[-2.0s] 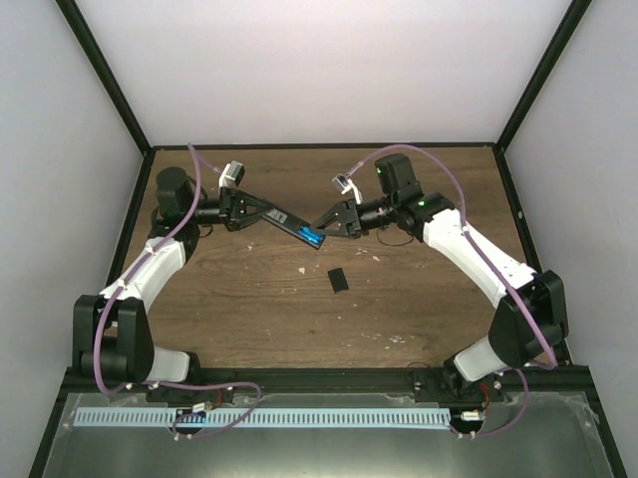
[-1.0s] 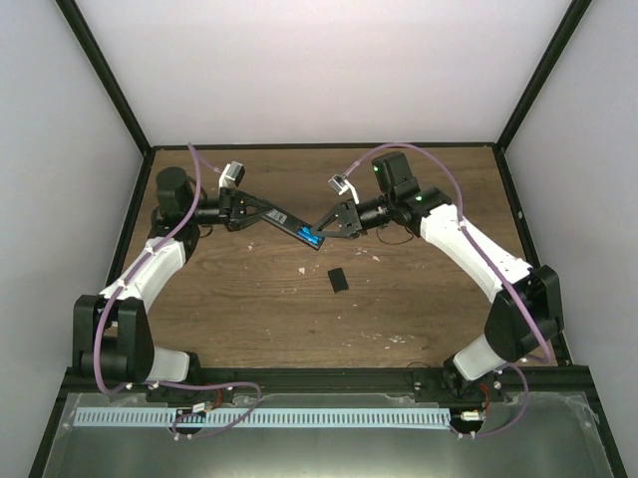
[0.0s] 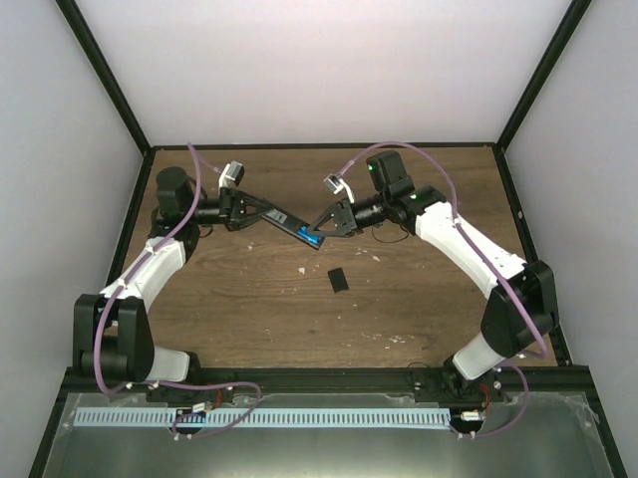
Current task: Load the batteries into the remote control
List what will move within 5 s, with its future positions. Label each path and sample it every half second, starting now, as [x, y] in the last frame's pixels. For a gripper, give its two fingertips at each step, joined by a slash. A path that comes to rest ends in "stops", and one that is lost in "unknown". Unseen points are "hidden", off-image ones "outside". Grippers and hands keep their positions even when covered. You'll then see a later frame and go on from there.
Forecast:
black remote control: [290, 224] [289, 223] [290, 222] [290, 221] [291, 220] [282, 226] [272, 233] [269, 233] [267, 232] [265, 231] [262, 231]
black battery cover: [338, 280] [338, 280] [338, 280] [338, 280] [338, 280] [338, 280] [338, 280] [335, 280] [328, 279] [322, 277] [321, 270]
blue battery: [310, 233] [309, 232] [310, 231] [311, 230] [312, 229] [301, 233] [290, 238] [287, 237] [285, 235] [283, 234] [280, 234]
blue battery: [307, 237] [306, 236] [307, 235] [308, 234] [310, 233] [299, 237] [288, 241] [285, 240] [284, 239] stops
robot's left gripper: [274, 210]/[273, 209] [273, 209]/[273, 207] [272, 207]/[272, 205] [273, 209]/[273, 207] [274, 207]/[274, 206] [261, 229]/[262, 228] [254, 229]/[255, 227] [251, 225]/[252, 223] [250, 224]/[251, 223] [247, 223]/[248, 222] [239, 222]/[240, 221]
robot's right gripper: [309, 232]/[311, 233] [308, 230]/[309, 230] [307, 227]/[308, 227] [302, 227]/[304, 226] [323, 214]/[334, 209] [358, 248]/[376, 244] [356, 261]/[375, 254] [348, 278]/[377, 264] [344, 284]/[376, 267] [329, 287]/[359, 268] [318, 281]/[347, 260]

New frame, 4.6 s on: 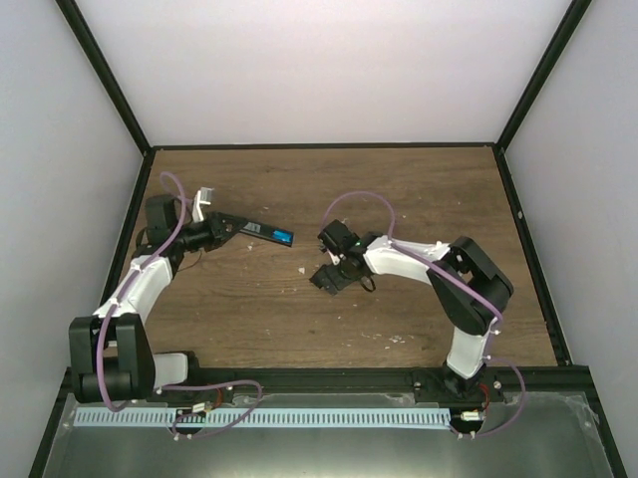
black remote control: [264, 231] [261, 231] [257, 231] [255, 230] [255, 229] [259, 235] [268, 246] [278, 256] [287, 265] [291, 269] [291, 269]
black battery cover: [320, 277] [322, 268] [324, 259] [325, 254] [326, 256] [330, 260] [332, 266] [324, 266] [316, 266] [312, 268] [311, 272]
blue battery: [282, 234] [279, 234] [276, 234] [274, 233] [274, 232] [277, 238] [285, 250] [295, 260] [304, 269] hidden hidden
blue battery: [281, 238] [278, 238] [275, 237] [273, 236] [273, 236] [276, 242] [284, 253] [293, 262] [302, 272] hidden hidden
robot's left gripper: [246, 222]/[247, 221] [237, 222]/[238, 221] [237, 223]/[238, 222] [236, 223]/[238, 222] [236, 221]/[237, 220] [238, 222]/[239, 221] [255, 238]/[257, 237] [266, 252]/[267, 251] [272, 257]/[272, 256] stops
robot's right gripper: [326, 285]/[356, 266] [316, 279]/[344, 258] [314, 267]/[341, 247] [324, 263]/[348, 246] [328, 264]/[344, 251] [332, 265]/[341, 257] [342, 273]/[350, 265] [338, 272]/[346, 263] [322, 271]/[328, 262] [314, 277]/[319, 267] [313, 281]/[317, 271]

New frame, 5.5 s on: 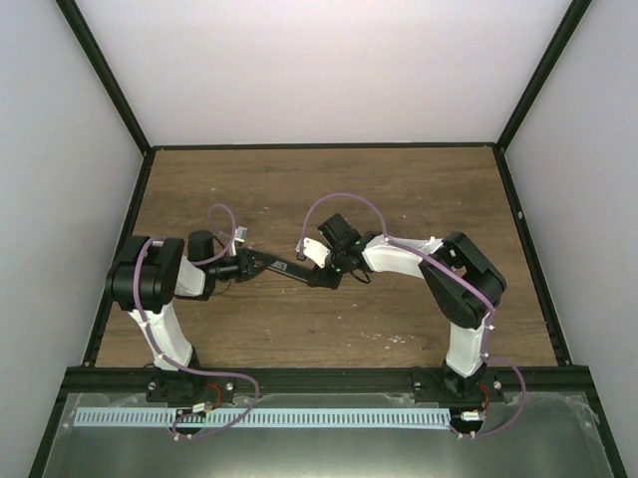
robot's right gripper: [310, 282]/[314, 272] [310, 281]/[315, 271] [311, 280]/[315, 267] [308, 284]/[316, 262] [307, 276]/[314, 257] [311, 271]/[315, 261] [307, 274]/[311, 265] [306, 274]/[308, 268] [304, 272]/[306, 267] [298, 272]/[302, 263] [310, 256]/[316, 249]

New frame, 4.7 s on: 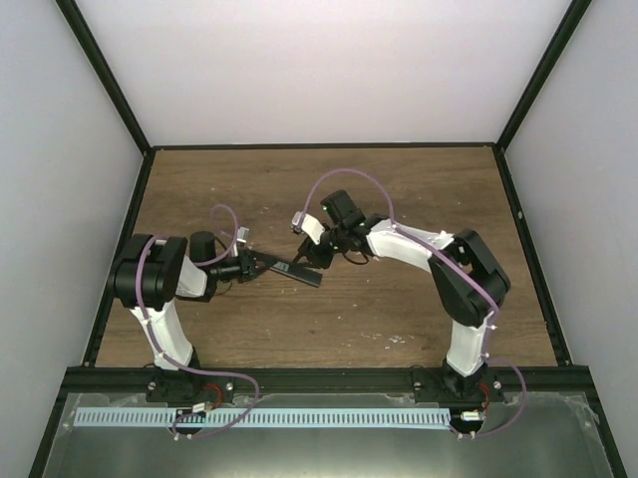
black battery cover: [311, 277] [311, 278] [311, 278] [311, 278] [311, 278] [310, 278] [308, 277] [307, 275] [304, 271] [305, 268] [305, 264]
robot's right gripper: [295, 261]/[300, 251] [318, 272]/[326, 267] [316, 276]/[326, 274] [316, 277]/[327, 275] [315, 277]/[325, 277] [313, 277]/[322, 277] [311, 276]/[319, 276] [308, 274]/[316, 275] [305, 271]/[312, 271] [300, 264]/[311, 265] [302, 264]/[313, 263]

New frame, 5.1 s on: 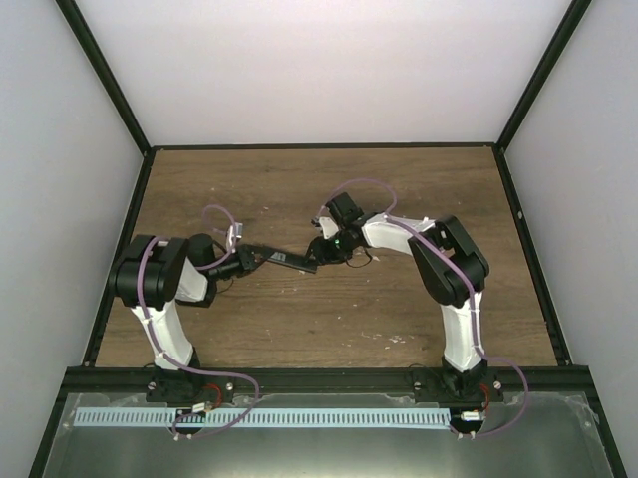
black remote control: [289, 260] [294, 267] [298, 271] [307, 266] [313, 265] [315, 270] [316, 273] [315, 273] [317, 270] [357, 251] [380, 250]
black battery cover: [306, 265] [311, 272] [315, 277] [323, 275] [328, 275] [329, 283] [330, 288] [329, 288] [332, 284] [368, 267] [391, 265]
robot's left gripper: [273, 252]/[274, 251] [278, 258]/[279, 257] [280, 261]/[281, 260] [293, 250]/[293, 249] [297, 249]/[298, 249] [300, 255]/[300, 255] [301, 254]/[301, 255] [301, 255]/[301, 255] [296, 252]/[299, 254] [251, 225]/[269, 226] [238, 222]/[261, 221]
robot's right gripper: [304, 264]/[315, 263] [308, 270]/[321, 268] [310, 262]/[329, 255] [316, 257]/[334, 242] [318, 267]/[332, 250] [318, 271]/[324, 260] [313, 278]/[316, 273] [312, 279]/[313, 278] [314, 277]/[315, 275] [359, 255]/[362, 253] [386, 248]/[389, 247]

